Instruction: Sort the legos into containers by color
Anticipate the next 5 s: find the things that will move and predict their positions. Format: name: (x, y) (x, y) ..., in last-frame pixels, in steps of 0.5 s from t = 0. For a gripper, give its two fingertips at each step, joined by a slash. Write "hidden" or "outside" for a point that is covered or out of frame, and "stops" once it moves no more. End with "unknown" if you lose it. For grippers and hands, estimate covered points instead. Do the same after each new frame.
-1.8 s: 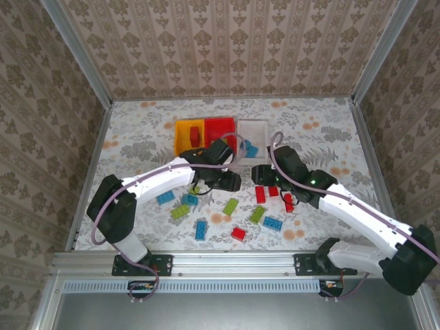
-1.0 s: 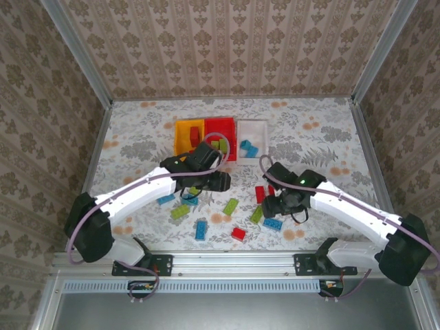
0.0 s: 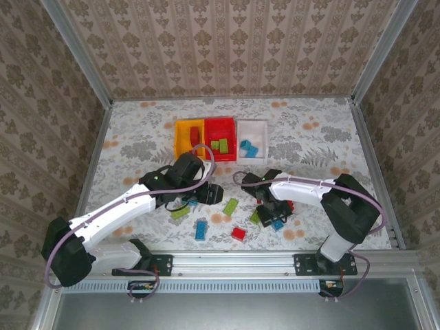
long blue lego brick: (276, 222) (274, 209) (257, 156) (251, 134) (251, 136) stops
long red lego brick: (260, 195) (260, 195) (260, 195) (260, 195) (260, 195) (260, 195) (260, 195) (258, 195) (219, 168) (190, 148) (185, 147)
robot's left gripper: (210, 192)/(221, 195) (210, 190)/(222, 192) (203, 157)/(216, 157) (207, 156)/(219, 156) (215, 164)/(227, 166) (246, 188)/(259, 191) (252, 196)/(268, 199) (254, 196)/(262, 198) (223, 171)/(230, 171) (183, 147)/(189, 147) (179, 145)/(188, 145)
robot's right gripper: (270, 223)/(283, 217) (271, 215)/(279, 213) (256, 146)/(263, 147) (247, 128)/(255, 129) (246, 128)/(260, 129) (268, 152)/(286, 155) (282, 186)/(302, 190) (283, 192)/(302, 197) (272, 186)/(289, 189) (227, 166)/(242, 165) (224, 162)/(239, 160)

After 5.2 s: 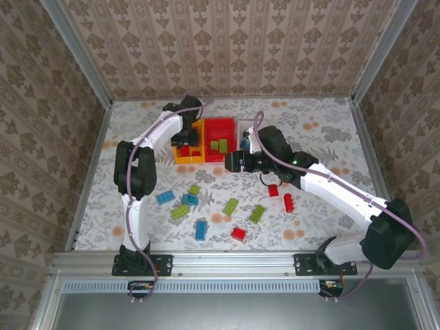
long green lego brick: (257, 214) (257, 214) (257, 214) (257, 214) (257, 214) (243, 190) (230, 160) (219, 131) (217, 136) stops
robot's left gripper: (179, 145)/(189, 145) (174, 141)/(187, 140) (188, 185)/(201, 186) (190, 192)/(204, 194) (192, 187)/(205, 190) (189, 183)/(202, 185) (184, 162)/(198, 163) (185, 161)/(198, 161) (187, 161)/(201, 161) (191, 165)/(205, 166) (224, 202)/(235, 211)
robot's right gripper: (226, 161)/(241, 160) (231, 165)/(247, 162) (237, 187)/(252, 182) (252, 207)/(271, 207) (252, 210)/(267, 216) (247, 199)/(252, 201) (217, 146)/(223, 146) (216, 129)/(221, 129) (212, 132)/(225, 133) (225, 126)/(238, 127) (252, 169)/(269, 167)

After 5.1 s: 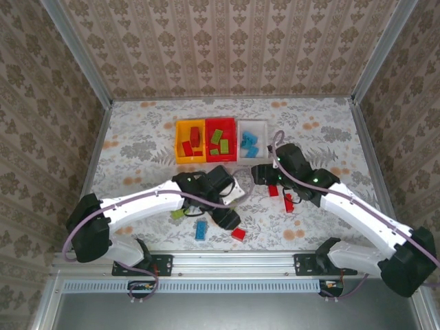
short red lego brick: (238, 234) (238, 234) (238, 234) (235, 217) (229, 192) hidden hidden hidden (192, 146) stops
robot's left gripper: (226, 212)/(236, 223) (235, 224)/(233, 244) (238, 225)/(236, 244) (241, 228)/(241, 235) (203, 156)/(210, 158) (187, 147)/(194, 147) (188, 150)/(197, 150) (183, 148)/(196, 146) (164, 180)/(179, 178) (159, 196)/(175, 196) (151, 200)/(167, 199)
robot's right gripper: (255, 171)/(272, 169) (266, 187)/(284, 185) (268, 196)/(286, 196) (268, 196)/(285, 197) (248, 175)/(263, 174) (232, 161)/(247, 159) (231, 163)/(247, 161) (224, 181)/(238, 173) (208, 223)/(221, 210) (197, 227)/(216, 224) (196, 229)/(214, 226)

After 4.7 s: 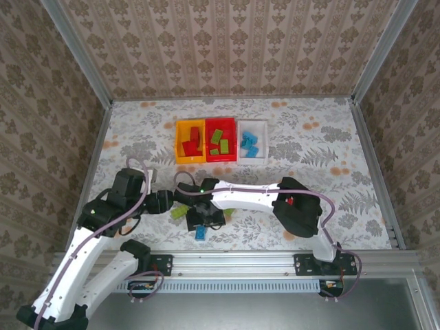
long blue lego brick: (201, 230) (202, 230) (228, 192) (255, 155) (259, 141) (260, 142) (260, 142) (260, 142) (260, 142) (260, 142) hidden
short red lego brick: hidden hidden hidden (273, 190) (273, 190) (273, 190) (273, 190) (273, 190) (273, 191) (266, 190) (235, 175)
robot's left gripper: (154, 197)/(171, 197) (153, 202)/(169, 201) (158, 205)/(173, 204) (190, 170)/(204, 170) (214, 154)/(228, 155) (214, 158)/(228, 160) (231, 175)/(245, 180) (256, 180)/(271, 181) (262, 187)/(278, 187) (267, 189)/(275, 189) (232, 168)/(239, 168)
robot's right gripper: (196, 228)/(215, 225) (197, 230)/(212, 227) (207, 220)/(214, 219) (250, 153)/(257, 153) (254, 135)/(261, 135) (250, 137)/(264, 136) (265, 148)/(280, 149) (290, 178)/(308, 180) (293, 184)/(312, 185) (293, 184)/(312, 185) (268, 187)/(284, 186)

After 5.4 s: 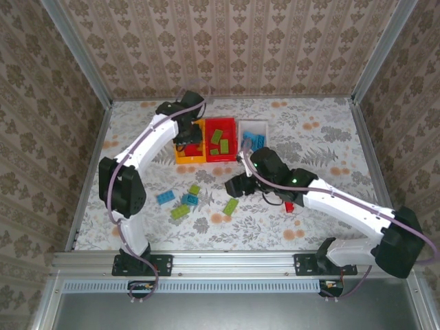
short red lego brick: (190, 144) (184, 135) (185, 134) (188, 134) (189, 134) (189, 134) (189, 134) (189, 134) (189, 134) hidden hidden
blue lego brick: (190, 199) (190, 199) (190, 199) (190, 199) (190, 199) (190, 199) (190, 199) (188, 198) (205, 183) hidden hidden
robot's left gripper: (187, 142)/(193, 141) (179, 130)/(185, 129) (178, 133)/(188, 132) (177, 129)/(190, 128) (159, 160)/(172, 156) (153, 198)/(165, 191) (151, 200)/(163, 193) (150, 201)/(162, 193) (154, 196)/(166, 189) (199, 165)/(212, 162) (209, 162)/(222, 162)
robot's right gripper: (227, 185)/(242, 177) (204, 166)/(220, 159) (191, 149)/(208, 141) (197, 157)/(213, 147) (209, 177)/(225, 165) (201, 216)/(209, 200) (196, 213)/(203, 197) (186, 206)/(191, 194) (195, 204)/(198, 197) (251, 146)/(258, 144) (248, 143)/(257, 144)

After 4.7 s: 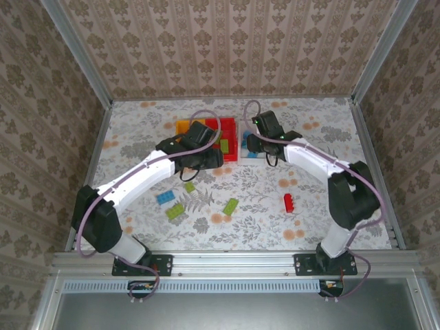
long red lego brick: (289, 203) (289, 203) (289, 203) (289, 203) (267, 190) (232, 168) (196, 146) (186, 143) (183, 145) stops
robot's left gripper: (206, 162)/(218, 160) (214, 167)/(227, 168) (248, 175)/(262, 179) (276, 196)/(296, 201) (280, 201)/(291, 202) (255, 191)/(260, 191) (193, 149)/(198, 148) (182, 136)/(187, 134) (180, 139)/(190, 137) (177, 132)/(189, 129) (171, 172)/(184, 168)
robot's right gripper: (252, 142)/(259, 141) (246, 145)/(258, 145) (269, 130)/(284, 132) (313, 146)/(334, 154) (316, 155)/(338, 162) (304, 159)/(321, 164) (247, 173)/(262, 172) (226, 166)/(240, 164) (224, 165)/(238, 162) (221, 175)/(235, 169) (227, 198)/(242, 192)

